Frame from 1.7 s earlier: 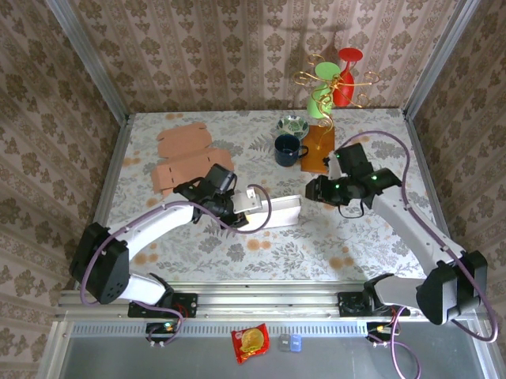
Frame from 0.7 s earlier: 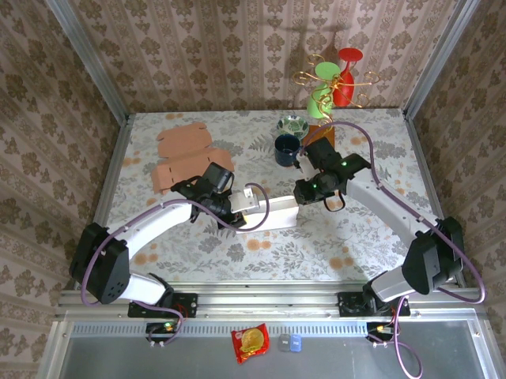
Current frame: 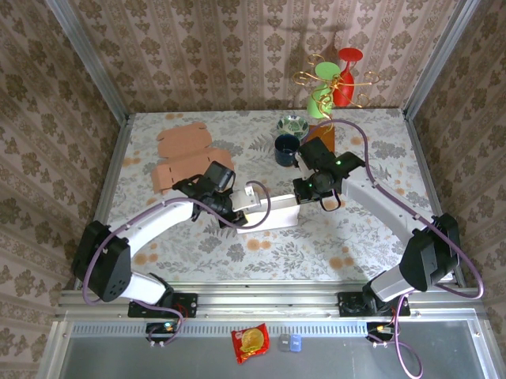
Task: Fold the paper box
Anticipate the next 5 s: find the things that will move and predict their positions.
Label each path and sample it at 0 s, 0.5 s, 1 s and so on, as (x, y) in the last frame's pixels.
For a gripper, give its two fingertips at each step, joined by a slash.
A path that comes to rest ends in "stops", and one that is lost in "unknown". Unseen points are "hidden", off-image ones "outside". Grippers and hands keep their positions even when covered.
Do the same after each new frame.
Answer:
robot's left gripper: (244, 212)/(246, 219) (246, 211)/(248, 218) (246, 210)/(248, 217) (246, 209)/(248, 216) (245, 205)/(249, 215) (241, 195)/(250, 207) (234, 192)/(244, 202) (239, 197)/(247, 217) (236, 192)/(242, 210) (231, 185)/(238, 209) (247, 192)/(250, 210)

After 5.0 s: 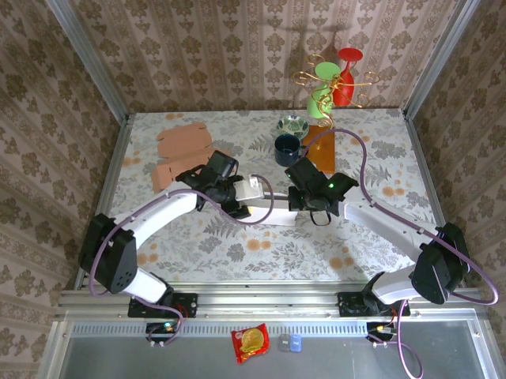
robot's left gripper: (246, 191)/(249, 210) (248, 198)/(250, 206) (249, 198)/(251, 205) (244, 187)/(252, 200) (229, 181)/(239, 189) (229, 189)/(237, 194) (228, 191)/(235, 196) (229, 192)/(234, 195) (231, 194)/(232, 195) (234, 197)/(234, 197) (235, 198)/(235, 198)

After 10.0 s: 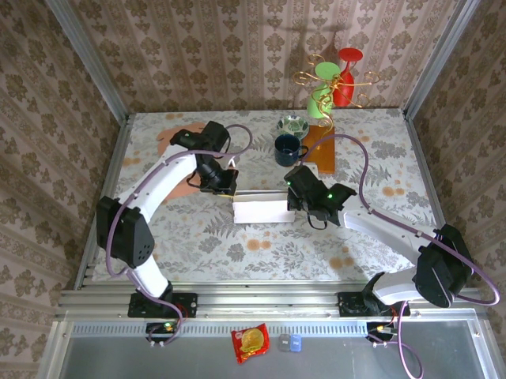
robot's right gripper: (297, 195)/(298, 195) (297, 195)/(298, 195) (296, 195)/(297, 195) (293, 196)/(294, 196) (292, 197)/(293, 197) (292, 198)/(292, 198) (291, 198)/(292, 197) (291, 197)/(292, 197) (291, 198)/(292, 198) (288, 202)/(297, 203) (287, 196)/(302, 206)

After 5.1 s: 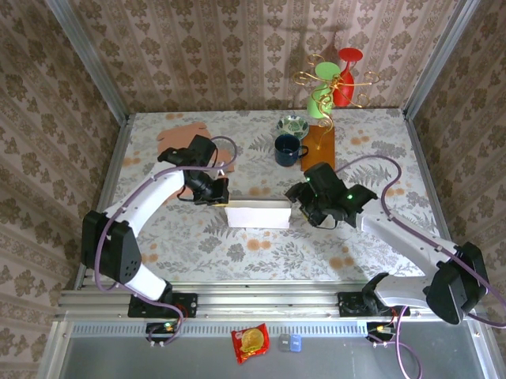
robot's right gripper: (289, 198)/(302, 212) (266, 190)/(274, 214) (254, 196)/(261, 219) (252, 194)/(259, 215) (255, 196)/(258, 207) (258, 199)/(260, 207) stops

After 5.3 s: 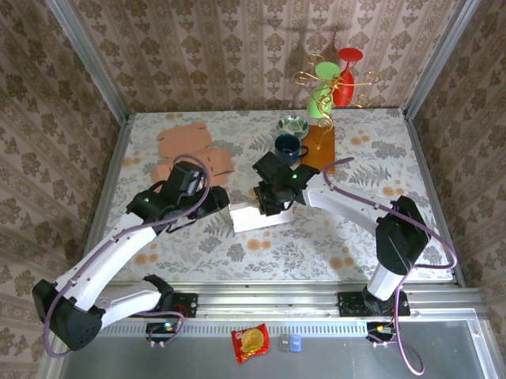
robot's left gripper: (214, 204)/(226, 199) (224, 203)/(233, 197) (226, 208)/(232, 204) (228, 210)/(232, 206) (228, 211)/(232, 209) (225, 214)/(231, 211) (226, 207)/(232, 202) (227, 213)/(231, 209) stops
robot's right gripper: (259, 198)/(261, 207) (260, 198)/(262, 207) (260, 198)/(262, 207) (260, 199)/(262, 208) (260, 199)/(262, 208) (259, 199)/(262, 209) (259, 199)/(262, 208) (259, 199)/(262, 208) (259, 199)/(261, 209) (260, 197)/(265, 212) (294, 180)/(299, 196)

